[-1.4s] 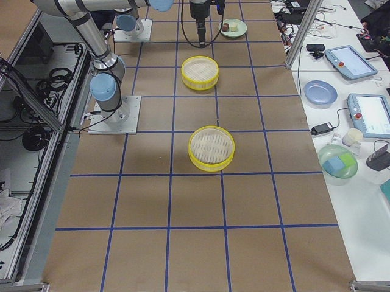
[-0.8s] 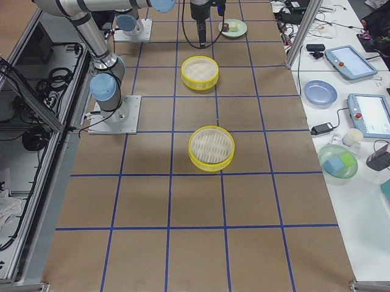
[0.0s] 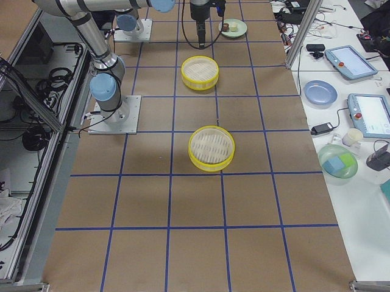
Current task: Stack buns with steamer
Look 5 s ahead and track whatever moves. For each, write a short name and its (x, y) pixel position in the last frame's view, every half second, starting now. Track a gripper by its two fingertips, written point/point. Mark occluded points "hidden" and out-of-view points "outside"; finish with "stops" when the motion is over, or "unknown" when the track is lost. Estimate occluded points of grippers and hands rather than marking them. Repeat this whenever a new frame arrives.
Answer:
robot's left gripper: outside outside outside outside outside (234, 4)/(233, 12) (238, 16)/(238, 23) (237, 22)/(236, 29) (236, 26)/(236, 30) (237, 25)/(237, 26) (237, 24)/(237, 25)
robot's right gripper: (201, 37)/(202, 49) (201, 36)/(202, 49) (202, 39)/(203, 51) (206, 40)/(207, 52) (207, 40)/(208, 52) (207, 40)/(208, 52) (207, 41)/(208, 53) (209, 51)/(209, 64) (210, 78)/(210, 93) (218, 116)/(221, 132) (220, 148)/(223, 165)

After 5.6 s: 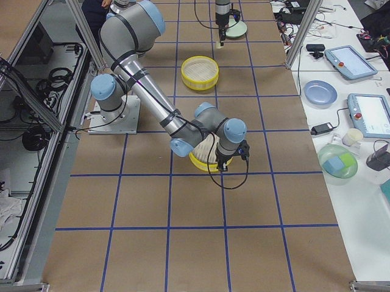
yellow steamer tray: (211, 148) (215, 144) (218, 140) (221, 117) (219, 96) (213, 81) (206, 66) (202, 63) stops
white bun: (219, 45) (210, 55) (201, 65) hidden hidden hidden hidden hidden hidden hidden hidden
robot's left gripper: (222, 45)/(223, 45) (205, 61)/(205, 61) (203, 62)/(203, 63) (205, 55)/(207, 61) (217, 36)/(219, 42) (223, 20)/(223, 27) (226, 19)/(223, 26) (230, 20)/(224, 27) (230, 23)/(225, 29) (229, 25)/(227, 27) (234, 20)/(233, 21)
robot's right gripper: (218, 161)/(219, 169) (218, 165)/(218, 167) (222, 157)/(222, 159) (223, 136)/(224, 137) (222, 111)/(222, 112) (218, 83)/(218, 84) (204, 76)/(204, 77) (198, 74)/(198, 75) (198, 75)/(198, 76) (198, 76)/(198, 77) (200, 74)/(200, 77)

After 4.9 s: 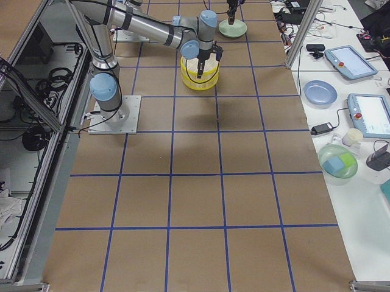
brown bun: (231, 21) (224, 29) (217, 37) (211, 45) (205, 52) (200, 57) stops
robot's left gripper: (233, 21)/(232, 22) (232, 20)/(232, 20) (224, 28)/(224, 29) (209, 47)/(209, 48) (203, 50)/(203, 52) (204, 41)/(206, 47) (211, 23)/(213, 29) outside/(216, 1) outside outside outside
robot's right gripper: (199, 76)/(199, 77) (209, 56)/(208, 66) (216, 32)/(213, 43) (214, 29)/(211, 41) (212, 30)/(210, 42) stops

